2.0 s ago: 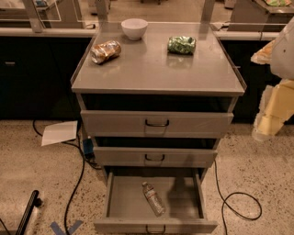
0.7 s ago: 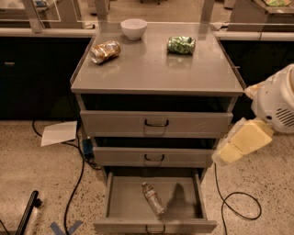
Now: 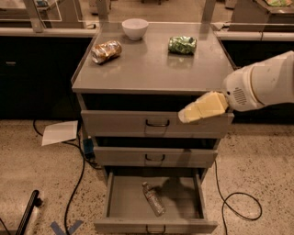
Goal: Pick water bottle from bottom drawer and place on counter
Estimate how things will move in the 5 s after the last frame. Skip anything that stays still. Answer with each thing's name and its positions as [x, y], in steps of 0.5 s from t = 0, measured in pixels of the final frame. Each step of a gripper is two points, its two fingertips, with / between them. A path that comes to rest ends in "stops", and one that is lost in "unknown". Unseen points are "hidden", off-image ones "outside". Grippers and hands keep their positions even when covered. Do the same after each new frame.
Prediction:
robot gripper: [181, 117]/[228, 78] [182, 112]/[229, 77] [182, 117]/[228, 88] [178, 139]/[221, 116] [174, 155]/[215, 137] [171, 165]/[211, 147] [170, 167]/[210, 150] [167, 178]/[203, 170] [160, 186]/[193, 181] [154, 190]/[186, 186] [155, 191]/[185, 187]

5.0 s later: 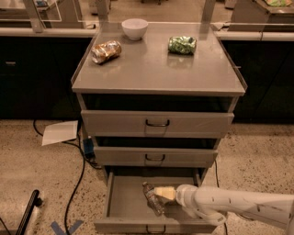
robot gripper: [155, 191]/[185, 187] [150, 193]/[178, 190] [142, 198]/[168, 191] [136, 202]/[161, 193] [138, 202]/[162, 194] [141, 202]/[165, 195] [143, 201]/[168, 196] [142, 202]/[166, 195] [141, 203]/[163, 195] [140, 204]/[161, 194] [142, 204]/[160, 195]

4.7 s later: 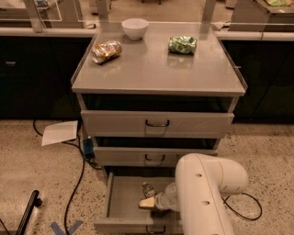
clear plastic water bottle: [154, 199] [153, 198] [152, 196] [152, 197] [152, 197] [156, 198] [160, 198] [162, 197] [163, 195] [164, 193] [165, 190]
robot gripper: [139, 204]/[161, 194] [143, 204]/[159, 196] [147, 204]/[158, 198] [148, 204]/[158, 198] [148, 205]/[158, 198] [153, 205]/[164, 199] [157, 206]/[169, 198] [160, 206]/[172, 197] [161, 206]/[174, 197] [162, 207]/[176, 197] [164, 206]/[178, 195]

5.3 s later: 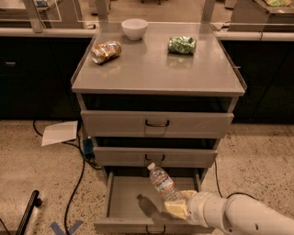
clear plastic water bottle: [167, 188] [164, 174] [159, 155] [157, 150] [156, 135] [157, 114] [160, 91] [152, 69] [150, 54] [150, 49] [150, 56]
robot gripper: [165, 204]/[180, 192] [163, 192]/[179, 177] [160, 174]/[177, 157] [157, 168]/[175, 151] [157, 154]/[175, 136] [159, 133]/[176, 115] [163, 111]/[179, 94] [155, 90]/[172, 74] [152, 75]/[168, 62] [151, 69]/[167, 57] [150, 72]/[165, 61]

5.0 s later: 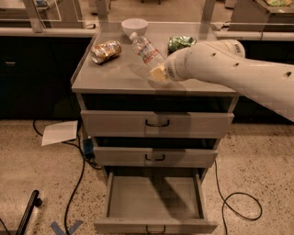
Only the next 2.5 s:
clear plastic water bottle: [150, 56] [150, 53] [148, 48] [147, 52] stops
robot gripper: [150, 72]/[165, 61] [150, 69]/[165, 58] [149, 63]/[163, 53] [147, 66]/[161, 56] stops

